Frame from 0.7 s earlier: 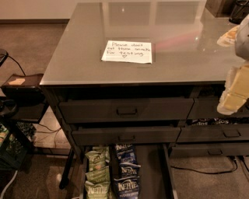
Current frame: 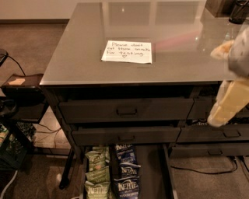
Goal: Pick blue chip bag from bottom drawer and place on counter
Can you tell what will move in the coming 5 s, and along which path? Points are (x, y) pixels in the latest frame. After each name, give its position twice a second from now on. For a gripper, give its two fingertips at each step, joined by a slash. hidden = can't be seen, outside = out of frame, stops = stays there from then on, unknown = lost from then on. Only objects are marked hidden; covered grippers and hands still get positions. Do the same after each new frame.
robot gripper: (212, 54)/(212, 123) (190, 82)/(188, 146) (167, 110)/(163, 169) (157, 123)/(153, 179) (158, 124)/(153, 179) (158, 135)/(155, 186) (158, 142)/(155, 189) (157, 151)/(155, 195) (153, 160)/(151, 197) (150, 167)/(149, 197) (146, 168)/(146, 197)

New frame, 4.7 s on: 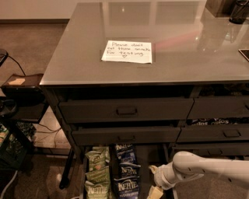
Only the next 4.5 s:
robot gripper: (150, 167)/(149, 197) (145, 168)/(145, 197) (140, 169)/(142, 197) (136, 171)/(139, 197) (133, 171)/(137, 197) (131, 177)/(132, 197) (130, 182)/(130, 196) (130, 186)/(129, 193) (132, 183)/(132, 189) (135, 180)/(134, 186)

